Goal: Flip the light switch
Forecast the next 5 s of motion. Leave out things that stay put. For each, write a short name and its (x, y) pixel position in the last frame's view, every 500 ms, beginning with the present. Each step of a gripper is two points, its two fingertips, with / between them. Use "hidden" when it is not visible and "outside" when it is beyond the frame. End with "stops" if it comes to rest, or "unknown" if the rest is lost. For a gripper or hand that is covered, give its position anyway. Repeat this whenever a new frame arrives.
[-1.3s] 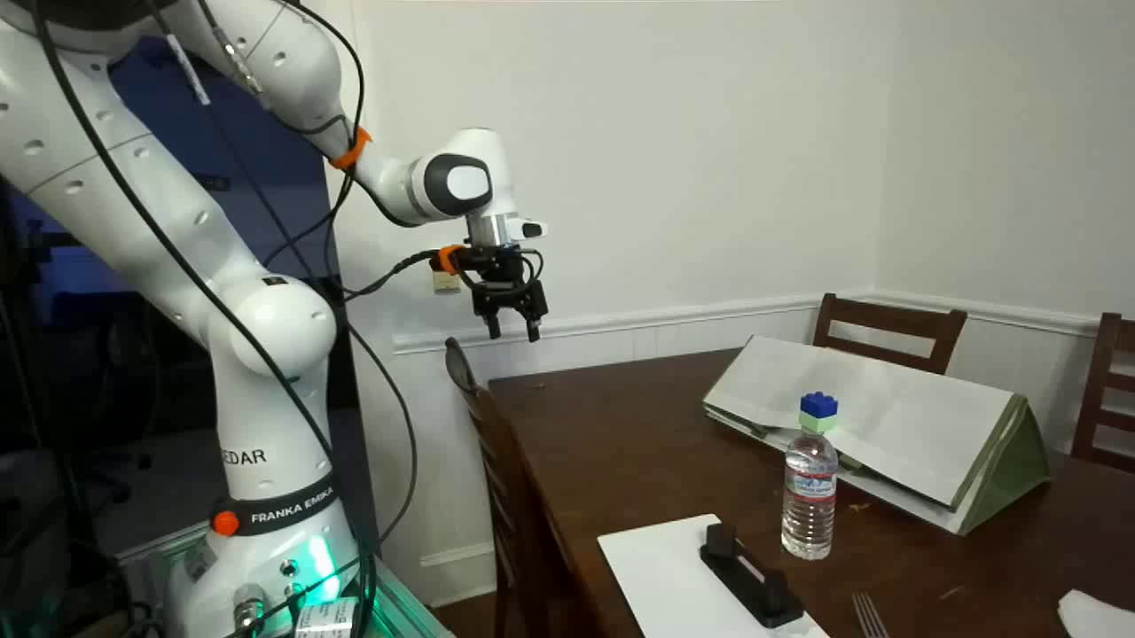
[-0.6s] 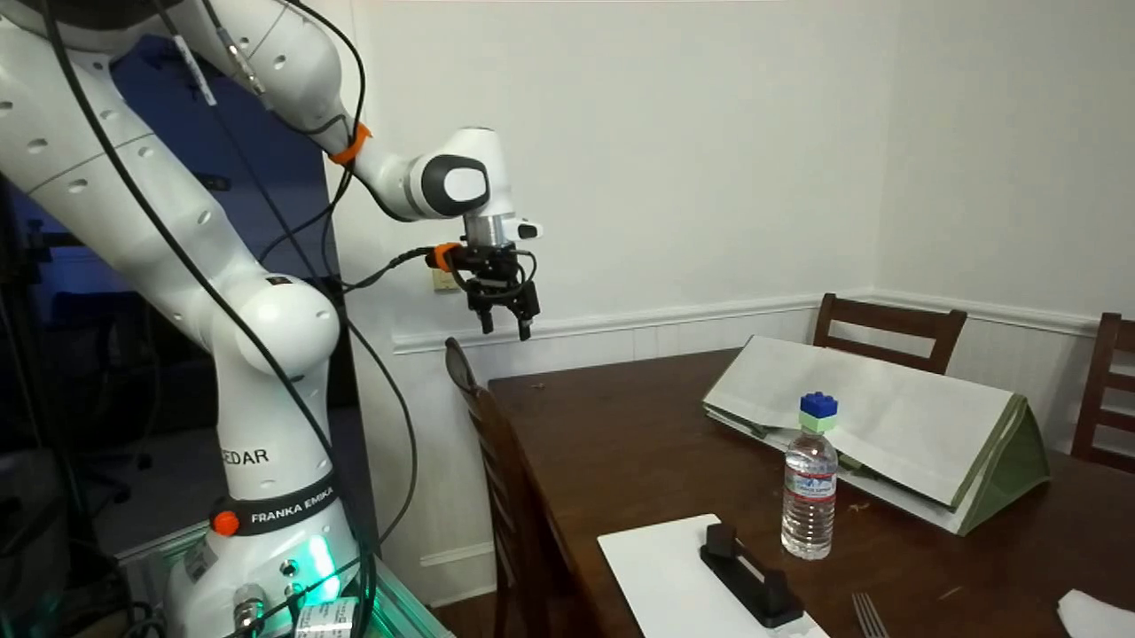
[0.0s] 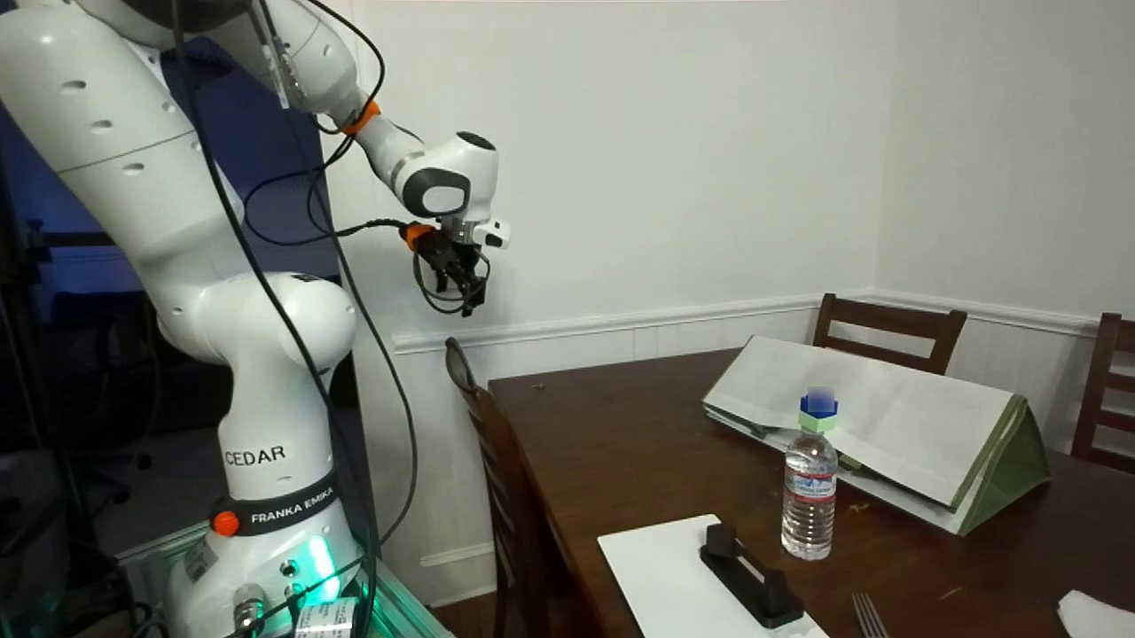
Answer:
gripper: (467, 315)/(444, 293) (447, 300)/(434, 270) (434, 289)/(426, 260) (446, 272)/(444, 259) (438, 261)/(438, 260) (438, 262)/(438, 261) (440, 262)/(440, 262) (445, 260)/(445, 260) stops

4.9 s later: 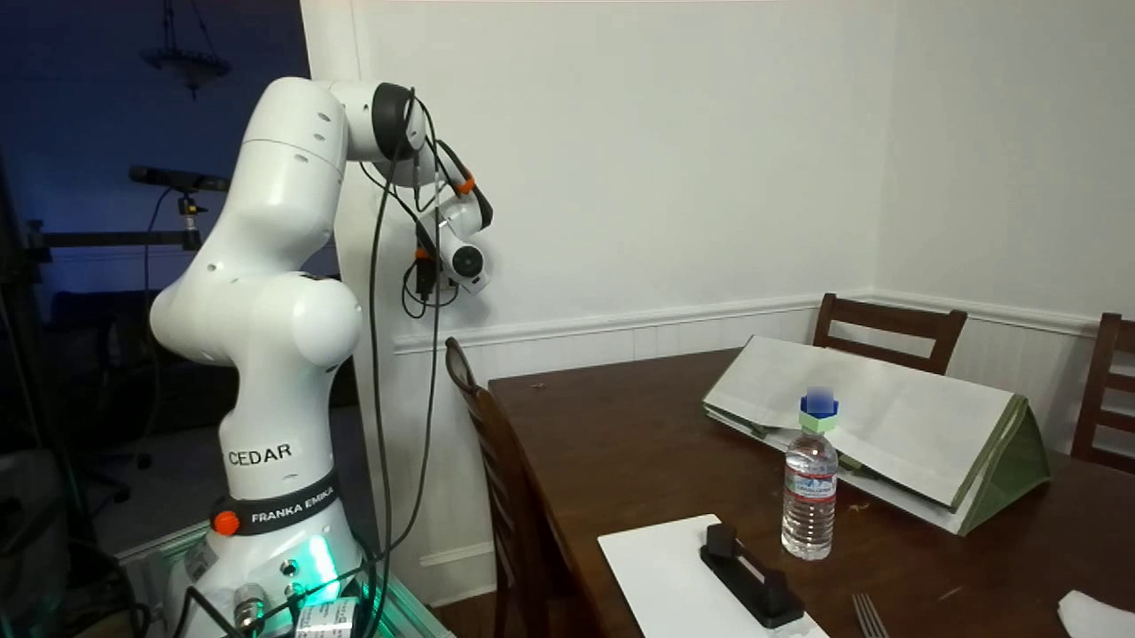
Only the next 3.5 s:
gripper: (449, 265)/(449, 264) (449, 272)/(449, 271) (456, 267)/(456, 267) (464, 271)/(464, 269) (456, 281)/(453, 264) (484, 301)/(473, 278) (522, 274)/(509, 264) (544, 232)/(536, 232)

